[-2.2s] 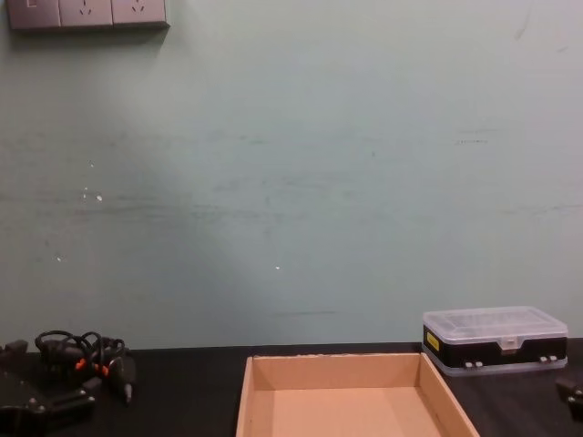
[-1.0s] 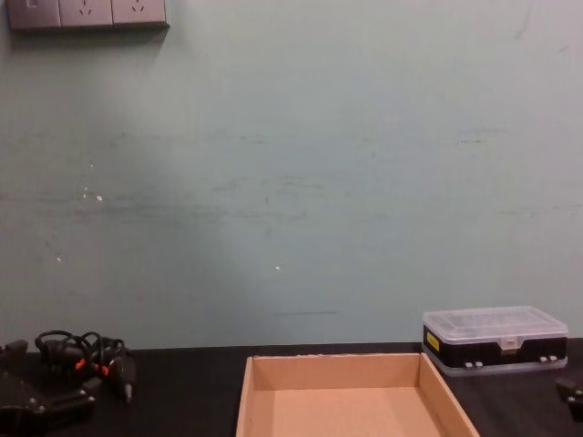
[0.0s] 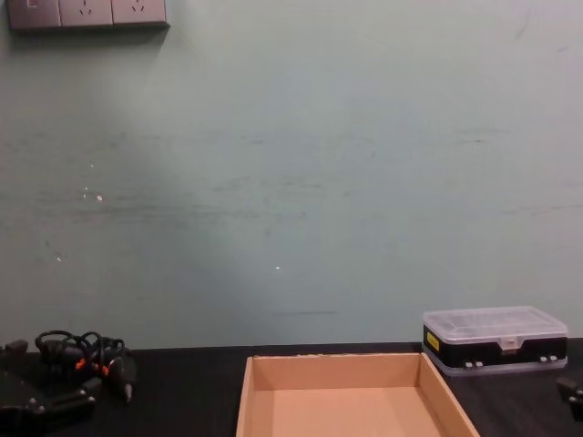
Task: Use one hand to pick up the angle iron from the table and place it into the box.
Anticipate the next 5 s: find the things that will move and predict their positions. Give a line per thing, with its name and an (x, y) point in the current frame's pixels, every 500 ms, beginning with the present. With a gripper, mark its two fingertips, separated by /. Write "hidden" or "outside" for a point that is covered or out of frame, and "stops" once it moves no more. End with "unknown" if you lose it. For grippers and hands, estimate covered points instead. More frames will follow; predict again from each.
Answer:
robot's right gripper: (566, 389)/outside outside outside outside outside outside outside outside outside outside outside

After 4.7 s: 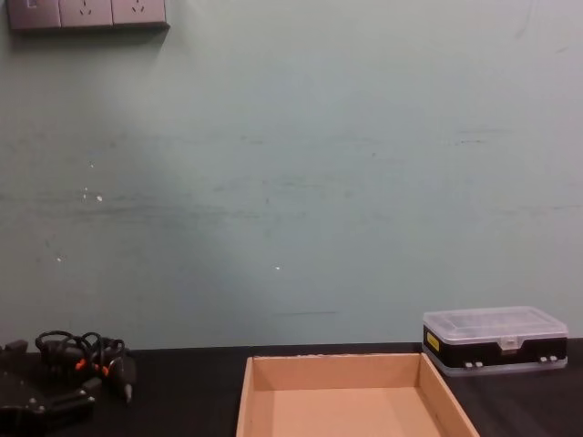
silver angle iron: hidden hidden (496, 413) (447, 378) (421, 383) (408, 398) (410, 410) (413, 422) (414, 432) stops
robot's right gripper: outside outside outside (432, 390)/(452, 361) (399, 385)/(421, 362) (391, 411)/(413, 388) (392, 420)/(414, 397) (388, 421)/(424, 384) (399, 387)/(443, 348) (429, 380)/(475, 334) outside/(503, 412)

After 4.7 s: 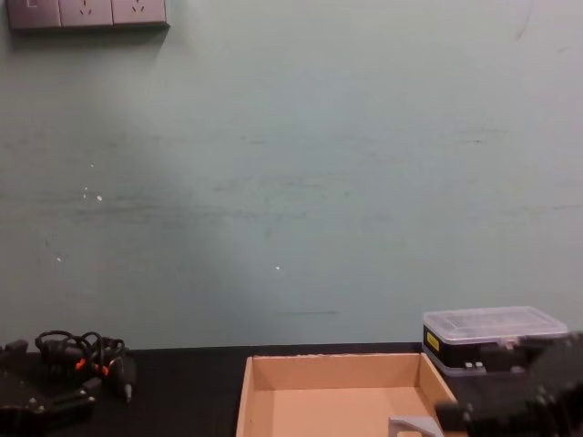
silver angle iron: hidden hidden hidden hidden hidden hidden hidden hidden hidden (401, 360) (382, 367)
robot's right gripper: (441, 412)/(484, 357) outside outside outside outside outside outside outside outside (397, 371)/(416, 344) (342, 351)/(363, 330)

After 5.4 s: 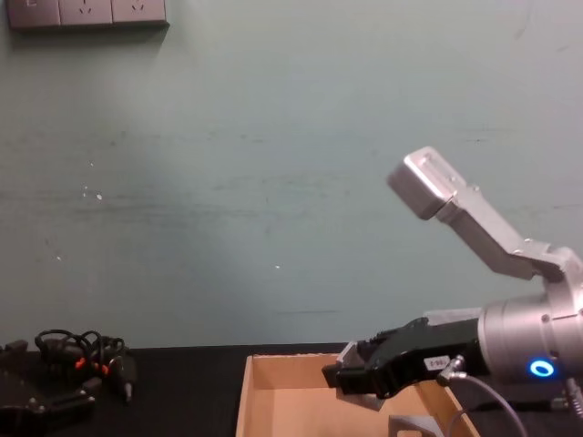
silver angle iron: (357, 378) (340, 409) (337, 421) (332, 428) stops
robot's right gripper: (332, 374)/(352, 354) (312, 412)/(332, 390) (310, 424)/(336, 396) (317, 412)/(362, 367) (336, 392)/(381, 343) outside/(394, 386) outside outside outside outside outside

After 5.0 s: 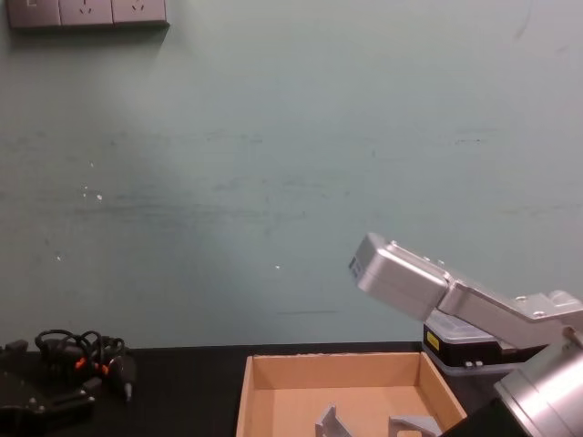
silver angle iron: hidden hidden hidden (312, 435) (319, 375) (336, 306) (348, 308) (360, 344) (372, 377) (376, 408) (373, 403)
robot's right gripper: outside outside outside outside (311, 379)/(323, 346) (332, 297)/(354, 276) (340, 304)/(364, 289) (351, 339)/(374, 324) (365, 372)/(387, 357) (364, 384)/(388, 367) (350, 387)/(396, 355)

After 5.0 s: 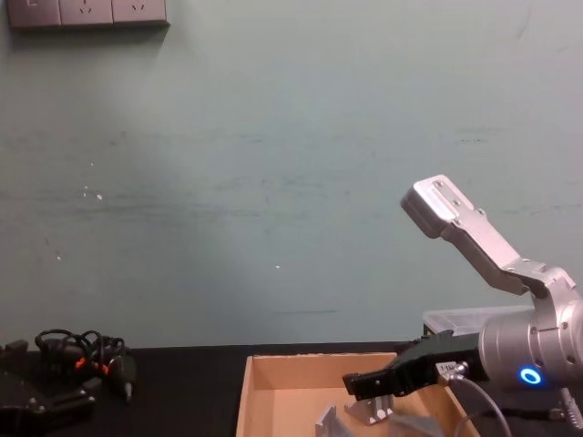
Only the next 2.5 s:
robot's right gripper: (350, 387)/(396, 355) (353, 353)/(406, 321) (406, 341)/(462, 298) (465, 356)/(524, 305) (477, 360)/(536, 309) (475, 359)/(535, 308)

